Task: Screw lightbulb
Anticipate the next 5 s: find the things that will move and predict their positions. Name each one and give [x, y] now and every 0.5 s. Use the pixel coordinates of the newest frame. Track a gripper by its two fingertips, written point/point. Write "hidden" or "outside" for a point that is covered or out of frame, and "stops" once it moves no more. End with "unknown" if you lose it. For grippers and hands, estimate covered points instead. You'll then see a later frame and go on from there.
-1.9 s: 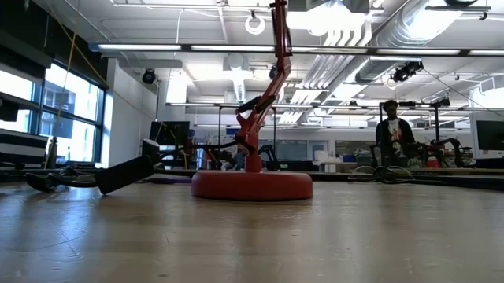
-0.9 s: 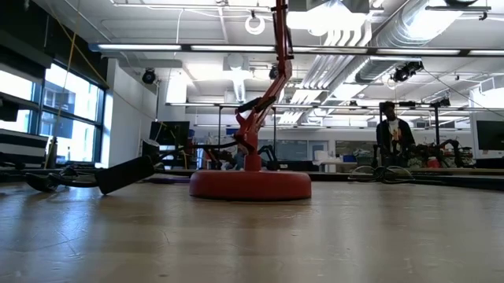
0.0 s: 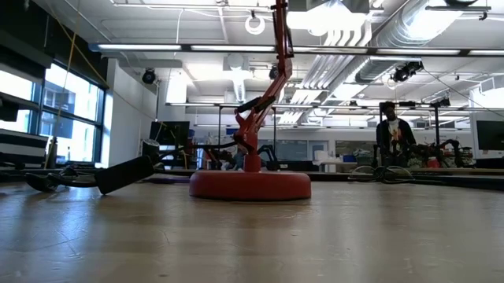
red desk lamp: [257, 126] [257, 126] [257, 126] [257, 126] [258, 126] [257, 125] [256, 125] [258, 124] [263, 125] [265, 126] [268, 126]

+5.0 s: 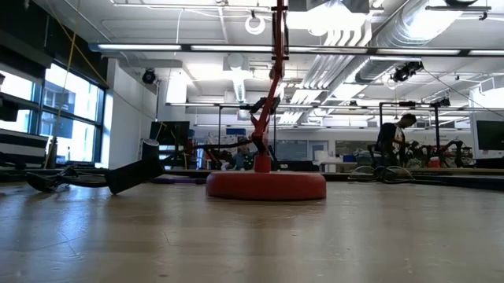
black power adapter with cord: [134, 175] [134, 175] [134, 175] [134, 175] [134, 175] [134, 175] [133, 175] [131, 175] [129, 175] [124, 175] [118, 175]

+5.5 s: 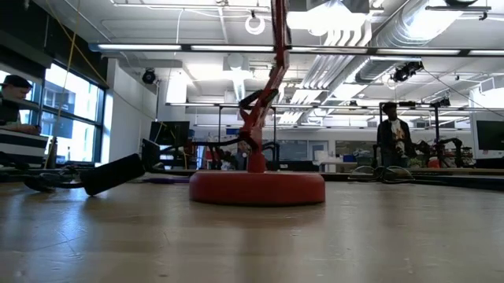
red desk lamp: [261, 127] [259, 127] [272, 131] [285, 134] [290, 135] [298, 135] [331, 134] stops
black power adapter with cord: [113, 175] [111, 175] [114, 175] [118, 175] [119, 175] [124, 175] [143, 176] stops

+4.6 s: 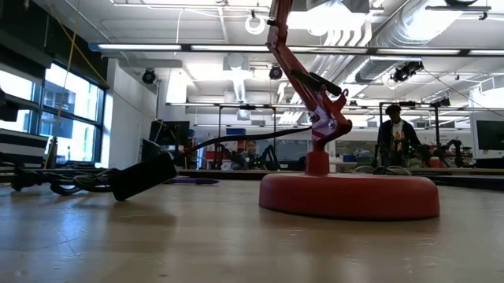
black robot gripper: outside outside outside outside outside outside outside outside [457, 42]/[482, 42] [469, 156]/[476, 156] [452, 209]/[461, 210]

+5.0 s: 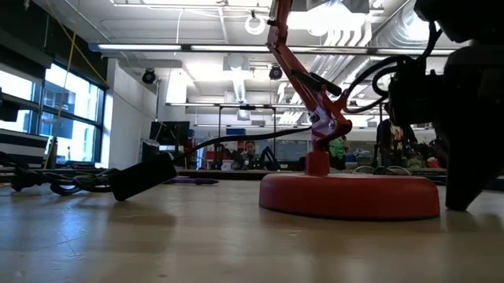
red desk lamp: [331, 134] [286, 132] [218, 128] [201, 126] [200, 126] [198, 126] [194, 125] stops
black power adapter with cord: [143, 176] [104, 175] [53, 173] [49, 173] [49, 173] [46, 173] [41, 172] stops
black robot gripper: [452, 209]/[461, 210] [383, 207]/[388, 206] [283, 202]/[288, 201] [259, 197]/[263, 197] [260, 195]/[263, 194] outside outside outside outside outside outside

